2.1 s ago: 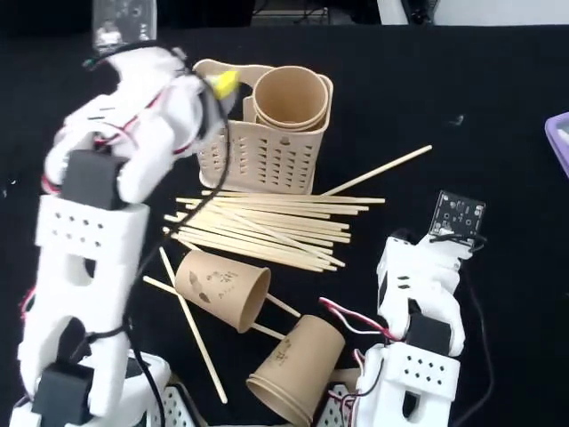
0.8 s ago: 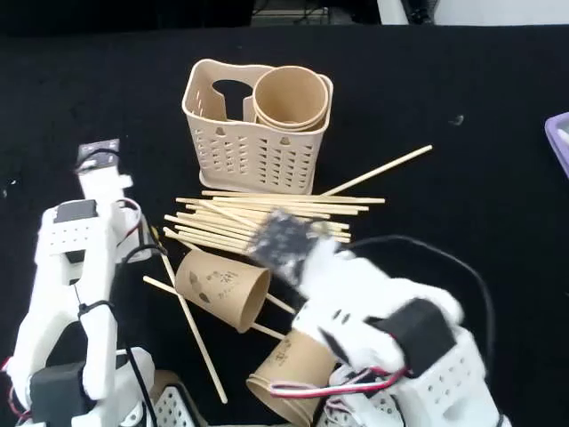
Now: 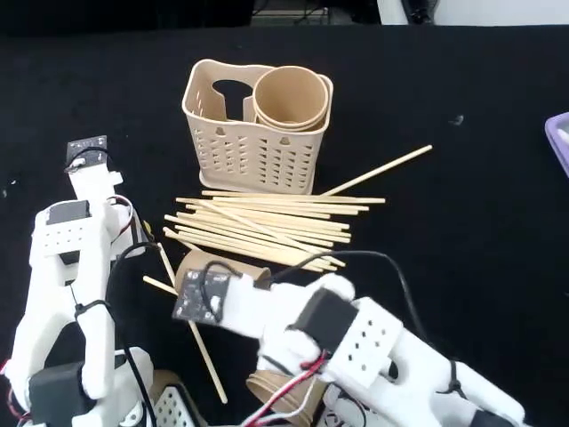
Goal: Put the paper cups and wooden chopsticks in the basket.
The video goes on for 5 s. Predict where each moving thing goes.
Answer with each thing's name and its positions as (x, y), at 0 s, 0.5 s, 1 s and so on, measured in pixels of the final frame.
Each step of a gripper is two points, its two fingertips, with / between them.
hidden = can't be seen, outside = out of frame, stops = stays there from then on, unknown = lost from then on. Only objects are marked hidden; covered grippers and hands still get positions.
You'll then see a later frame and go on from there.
nested pair of brown paper cups: (297, 370) (298, 367) (302, 364) (304, 362) (308, 359) (317, 350) (323, 342) (332, 331) (340, 325) (346, 322) (349, 321)
left gripper: (149, 232)/(140, 239) (145, 231)/(136, 238) (136, 230)/(128, 238) (136, 230)/(128, 238) (137, 230)/(129, 238) (114, 222)/(107, 231) (108, 224)/(101, 233) stops
right gripper: (277, 360)/(286, 342) (276, 391)/(280, 375) (272, 391)/(276, 375) (274, 381)/(279, 366) (277, 365)/(283, 350) (287, 358)/(293, 343) (290, 348)/(295, 334) (301, 326)/(307, 313) (337, 297)/(346, 287) (387, 264)/(398, 258) (408, 271)/(418, 263)

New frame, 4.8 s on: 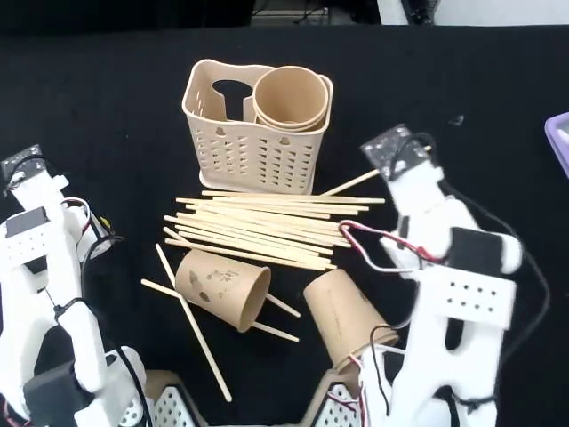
nested pair of brown paper cups: (349, 321) (348, 321) (348, 321) (358, 320) (371, 320) (376, 320) (380, 319) (388, 319) (399, 319) (411, 319) (433, 323)
right gripper: (413, 262)/(424, 256) (400, 283)/(409, 273) (352, 318)/(358, 306) (344, 316)/(350, 304) (393, 283)/(402, 274) (393, 290)/(401, 280) (378, 308)/(384, 296) (376, 314)/(382, 302) (384, 313)/(391, 302) (392, 312)/(400, 301) (419, 301)/(429, 293)

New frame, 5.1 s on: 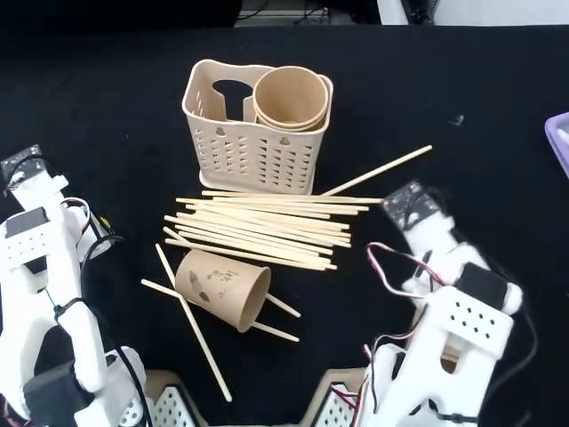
nested pair of brown paper cups: (439, 325) (437, 327) (437, 327) (430, 325) (431, 325) (434, 326) (434, 328) (423, 324) (400, 306) (377, 287) (363, 275)
right gripper: (427, 298)/(437, 291) (480, 302)/(493, 300) (474, 329)/(486, 321) (445, 328)/(479, 307) (438, 326)/(478, 302) (458, 327)/(490, 307) (468, 341)/(488, 322) (455, 348)/(471, 330) (437, 328)/(454, 309) (418, 307)/(437, 288) (393, 294)/(419, 271)

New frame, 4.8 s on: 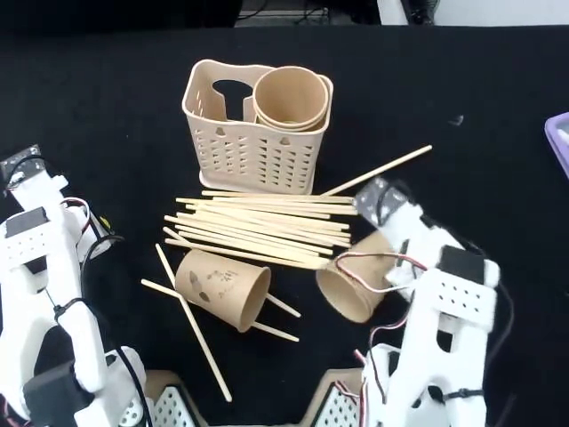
nested pair of brown paper cups: (363, 276) (362, 273) (362, 270) (369, 268) (381, 233) (338, 147) (294, 61) (292, 77) (291, 93) (290, 100) (290, 100)
right gripper: (407, 295)/(427, 276) (371, 293)/(407, 263) (335, 291)/(388, 250) (357, 281)/(385, 249) (391, 240)/(404, 230) (357, 149)/(370, 141) (324, 59)/(336, 52) (327, 73)/(346, 62) (331, 87)/(356, 72) (313, 200)/(341, 164) (282, 285)/(309, 222)

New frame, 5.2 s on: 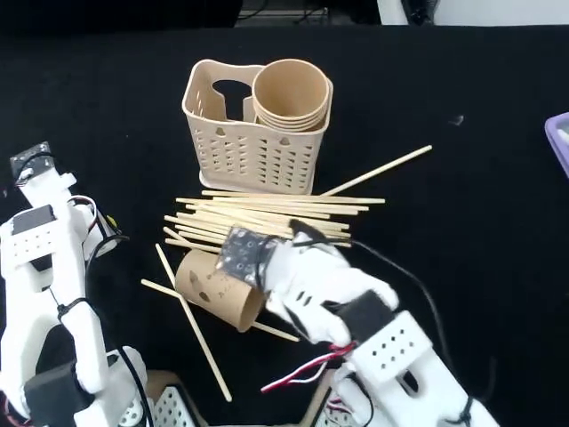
brown paper cup with leaf print: (223, 288) (222, 287) (225, 285) (234, 284) (300, 176) (293, 82) (289, 72) (289, 85) (290, 93) stops
left gripper: (116, 223)/(108, 232) (96, 220)/(89, 229) (94, 221)/(87, 230) (94, 221)/(87, 230) (99, 221)/(92, 230) stops
right gripper: (269, 294)/(295, 222) (254, 292)/(269, 226) (250, 286)/(262, 236) (258, 286)/(266, 272) (330, 171)/(342, 160) (323, 67)/(335, 58) (315, 57)/(327, 49) (308, 58)/(325, 50) (293, 61)/(313, 53) (282, 78)/(297, 69) (279, 75)/(294, 66)

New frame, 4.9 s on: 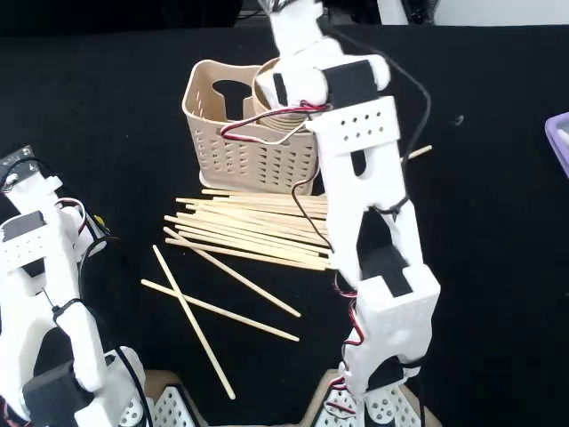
left gripper: (103, 222)/(96, 231) (103, 222)/(96, 231) (103, 222)/(96, 231) (103, 222)/(96, 231) (103, 222)/(96, 231) (103, 222)/(96, 231) (103, 222)/(96, 231) (103, 222)/(96, 231) (104, 222)/(97, 231) (139, 243)/(118, 248) (174, 265)/(137, 274)
right gripper: (279, 78)/(294, 69) (280, 64)/(295, 56) (282, 64)/(296, 56) (284, 63)/(298, 55) (319, 42)/(334, 36) (319, 44)/(333, 38) (312, 57)/(323, 53) (313, 46)/(325, 40) (327, 136)/(340, 130) (329, 204)/(341, 198) (328, 236)/(339, 231)

